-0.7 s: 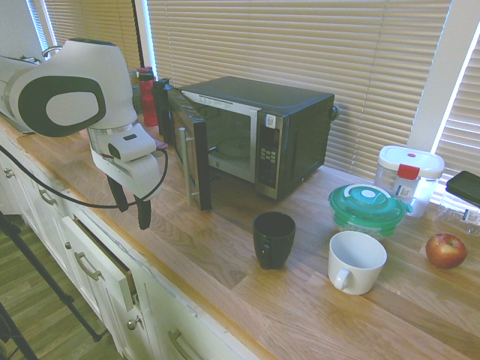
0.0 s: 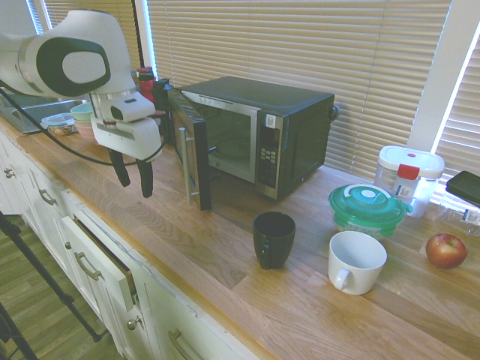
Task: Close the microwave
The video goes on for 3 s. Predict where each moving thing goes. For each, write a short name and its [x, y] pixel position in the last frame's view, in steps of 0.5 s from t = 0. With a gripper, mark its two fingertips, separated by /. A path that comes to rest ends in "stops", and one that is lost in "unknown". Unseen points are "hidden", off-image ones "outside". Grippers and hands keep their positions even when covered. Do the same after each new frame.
black microwave door: [188, 146] [196, 144] [203, 142] [210, 140] stops
robot gripper: [126, 185]/[148, 196] [154, 168]/[177, 177] [182, 151]/[206, 158] [209, 135]/[234, 140] [211, 132]/[236, 136] [197, 138]/[222, 143] [182, 144]/[208, 150]

